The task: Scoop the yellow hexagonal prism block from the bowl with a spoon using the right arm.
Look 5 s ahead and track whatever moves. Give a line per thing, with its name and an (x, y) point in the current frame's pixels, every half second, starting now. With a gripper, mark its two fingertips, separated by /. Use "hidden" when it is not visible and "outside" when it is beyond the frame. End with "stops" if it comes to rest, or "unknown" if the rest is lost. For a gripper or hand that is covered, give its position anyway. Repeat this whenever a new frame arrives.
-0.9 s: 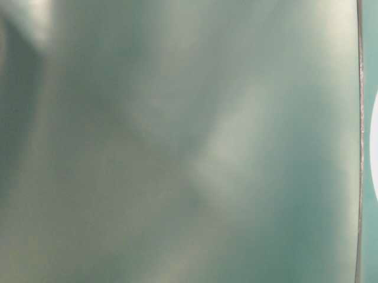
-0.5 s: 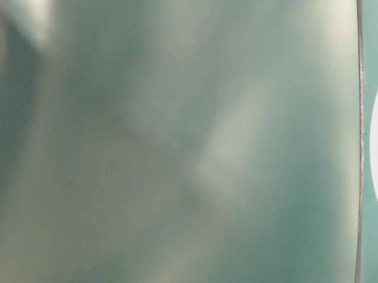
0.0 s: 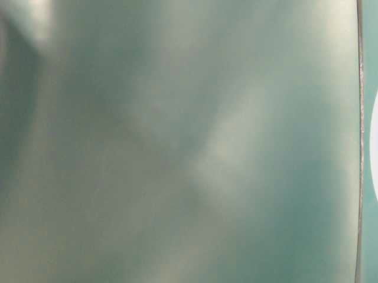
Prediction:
red plastic spoon: hidden hidden hidden hidden hidden hidden hidden hidden (371, 38) (360, 46) (350, 60)

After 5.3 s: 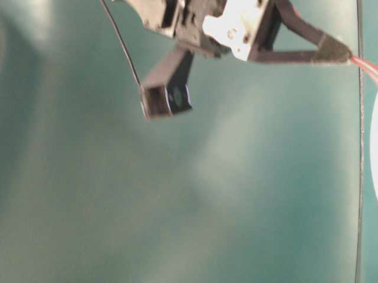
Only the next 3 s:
red plastic spoon: (364, 67) (369, 68) hidden (376, 94) (376, 117) (355, 147) (288, 138)
yellow hexagonal prism block: hidden hidden hidden hidden hidden (371, 222) (303, 187)
black robot gripper: (350, 60)/(352, 55) (361, 64)/(362, 60) (377, 63)/(377, 59) (377, 88)/(377, 84) (377, 120)/(377, 116) (350, 144)/(355, 138) (277, 125)/(284, 118)

